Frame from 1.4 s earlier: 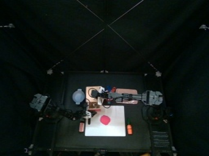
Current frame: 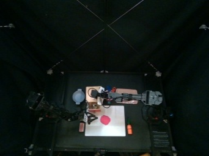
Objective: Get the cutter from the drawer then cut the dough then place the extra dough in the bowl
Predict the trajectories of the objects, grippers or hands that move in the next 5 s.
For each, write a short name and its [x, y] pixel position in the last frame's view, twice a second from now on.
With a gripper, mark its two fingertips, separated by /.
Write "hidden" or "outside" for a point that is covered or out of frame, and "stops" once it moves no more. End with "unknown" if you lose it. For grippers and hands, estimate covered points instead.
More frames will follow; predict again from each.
left gripper: [98, 118]/[97, 117] [91, 115]/[91, 112] [87, 109]/[87, 106] [85, 104]/[85, 103] [85, 104]/[85, 103] [84, 104]/[84, 103] [84, 104]/[84, 103] [84, 104]/[84, 103] [84, 102]/[84, 101] [84, 100]/[84, 99] [84, 99]/[84, 97]
right gripper: [95, 96]/[95, 97] [95, 98]/[95, 100] [94, 101]/[94, 104] [93, 103]/[93, 107] [93, 103]/[93, 107] [94, 104]/[94, 107] [94, 104]/[94, 106] [96, 105]/[96, 107] [102, 108]/[102, 110] [107, 111]/[107, 112] [112, 113]/[112, 115]

